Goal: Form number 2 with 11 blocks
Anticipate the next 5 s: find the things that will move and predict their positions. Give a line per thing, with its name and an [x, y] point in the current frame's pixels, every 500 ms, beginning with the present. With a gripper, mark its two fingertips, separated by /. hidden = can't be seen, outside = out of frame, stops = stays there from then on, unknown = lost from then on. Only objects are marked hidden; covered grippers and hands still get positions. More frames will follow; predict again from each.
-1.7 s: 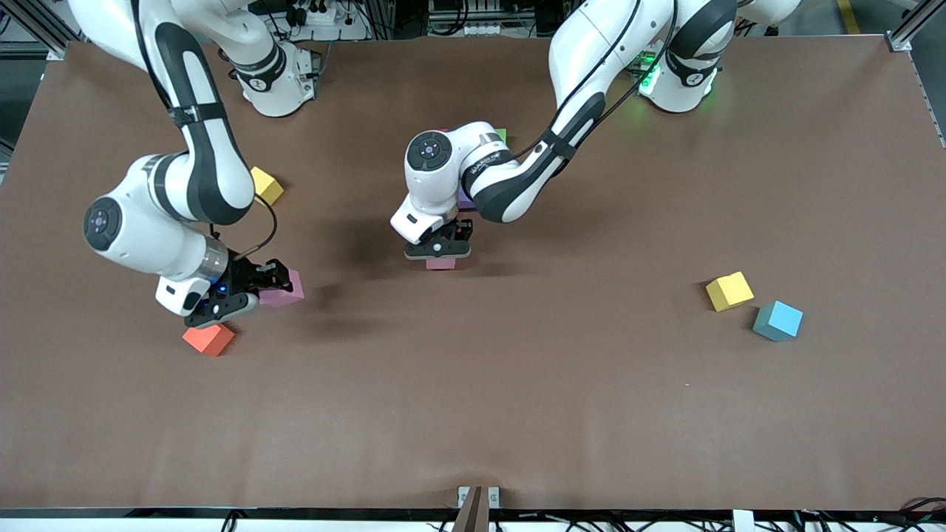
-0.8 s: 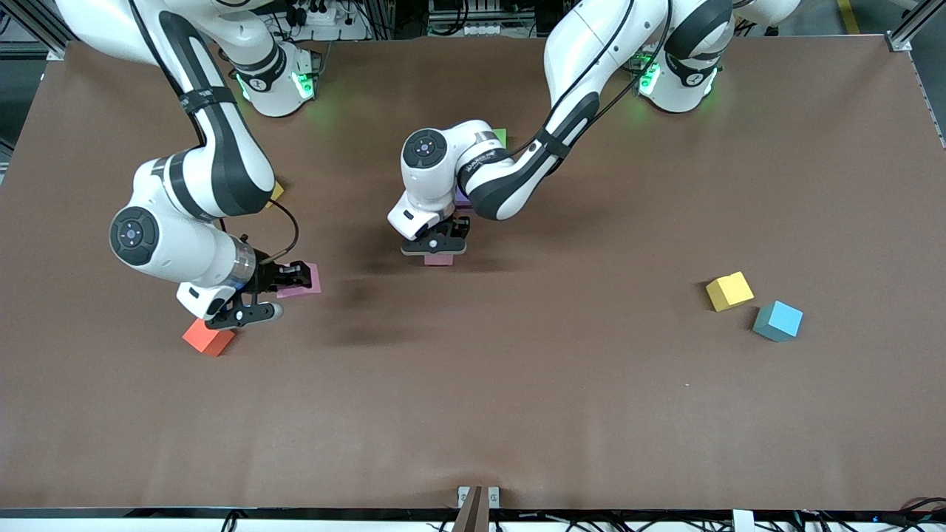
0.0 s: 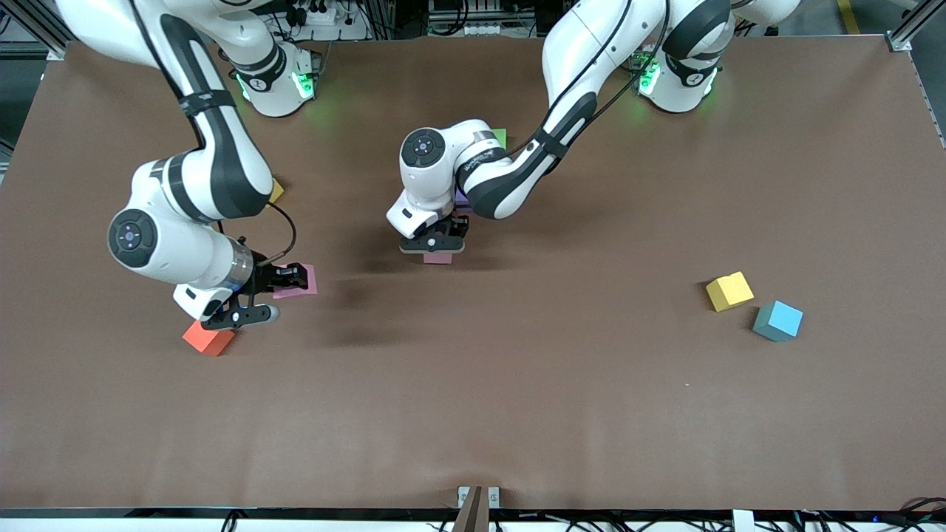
pink block: [296, 281] [299, 280] [301, 279] [302, 279] [310, 280] [345, 280] hidden hidden [484, 243] [478, 244] [471, 244]
robot's left gripper: [424, 241]/[448, 240] [423, 238]/[447, 238] [423, 238]/[448, 238] [413, 232]/[451, 232] [406, 233]/[447, 231] [509, 272]/[556, 258] [624, 305]/[672, 289] [712, 305]/[756, 289] [705, 293]/[744, 278] [706, 292]/[742, 277] [712, 295]/[749, 282]
robot's right gripper: [282, 289]/[305, 285] [286, 287]/[309, 282] [286, 287]/[310, 282] [286, 287]/[310, 282] [290, 290]/[314, 283] [330, 290]/[352, 277] [416, 263]/[433, 245] [462, 256]/[471, 234] [490, 248]/[492, 227] [482, 252]/[482, 231] [476, 252]/[475, 231]

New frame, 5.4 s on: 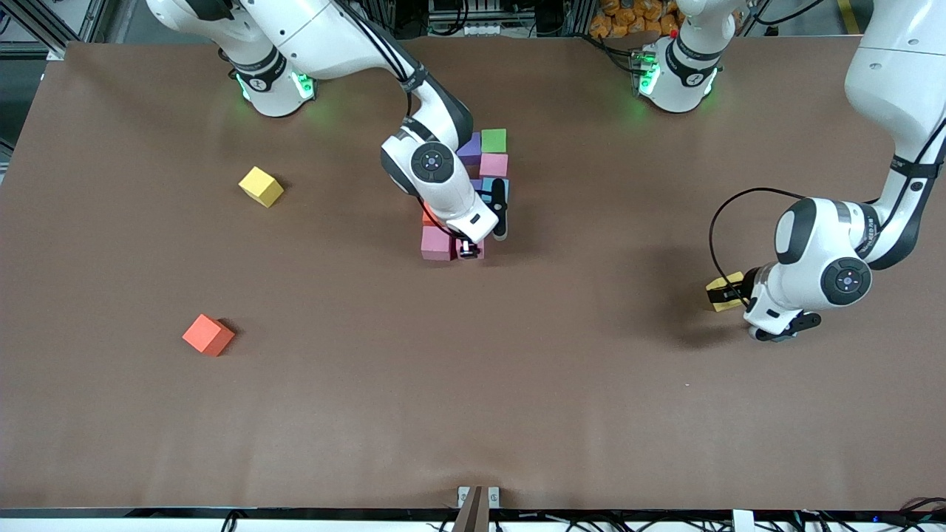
pink block: [470, 244] [466, 245] [464, 247] [464, 247] [459, 248] [453, 250] stops
yellow block: [729, 291] [731, 290] [716, 292] [679, 296] [651, 290] [624, 284] [613, 282] [601, 276] [580, 270] [548, 264] [518, 259]
robot's left gripper: [714, 294]/[752, 283] [718, 291]/[742, 284] [705, 292]/[727, 287] [667, 299]/[687, 288] [640, 298]/[658, 283] [609, 294]/[623, 275] [603, 293]/[616, 273] [592, 288]/[602, 266] [567, 281]/[574, 258] [546, 277]/[549, 254] [513, 271]/[512, 248]
robot's right gripper: [475, 252]/[475, 232] [471, 255]/[470, 234] [469, 256]/[469, 236] [468, 256]/[468, 236] [467, 257]/[467, 236] [453, 273]/[455, 237] [455, 267]/[459, 230] [417, 268]/[429, 229] [304, 308]/[332, 274] [146, 275]/[194, 251] [11, 257]/[73, 243]

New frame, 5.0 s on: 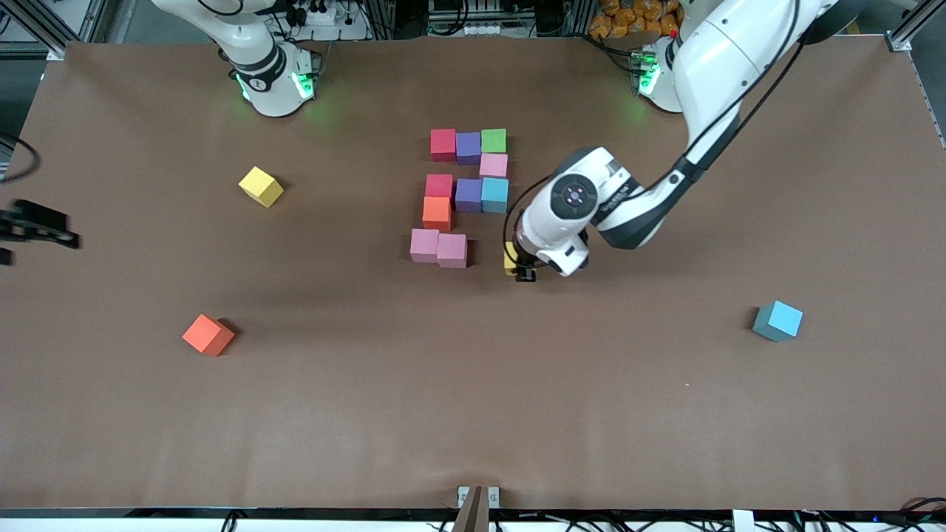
yellow block: [519, 259] [499, 258] [493, 256] [486, 251] stops
robot's left gripper: [514, 271]/[513, 248] [495, 272]/[493, 250] [489, 270]/[486, 248] [482, 262]/[480, 241] [477, 263]/[476, 228] [478, 271]/[480, 235] [482, 274]/[487, 238] [499, 266]/[518, 230] [555, 284]/[586, 252] [632, 295]/[669, 264] [701, 287]/[745, 261]
robot's right gripper: [13, 258]/[76, 243] outside/[59, 234] outside/[60, 235] outside/[63, 236] outside/[64, 236] outside/[65, 236] [0, 248]/[65, 236] [0, 248]/[65, 236] [1, 248]/[65, 236] [13, 247]/[77, 238] [31, 247]/[94, 239]

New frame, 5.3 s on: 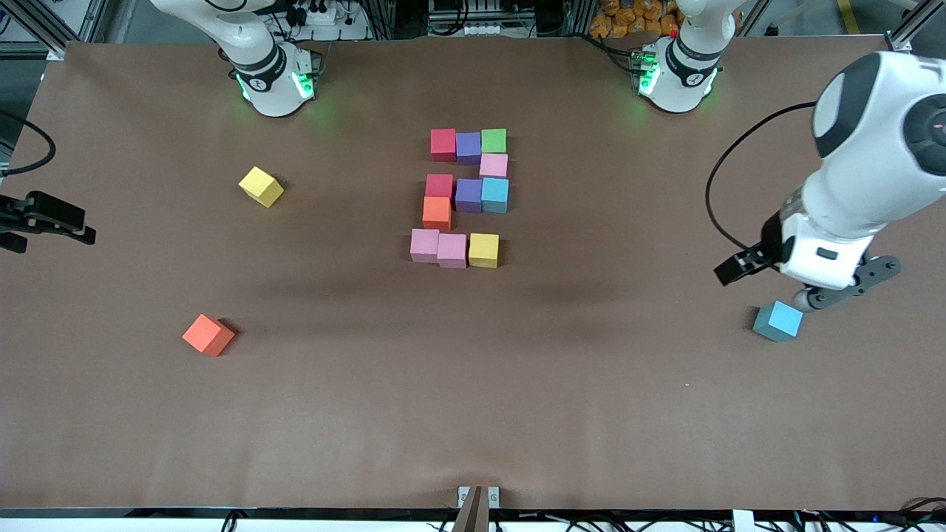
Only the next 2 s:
robot's left gripper: [723, 280]/[771, 258] [772, 255]/[824, 237] [769, 206]/[826, 194] [777, 190]/[835, 184] [781, 179]/[843, 174]

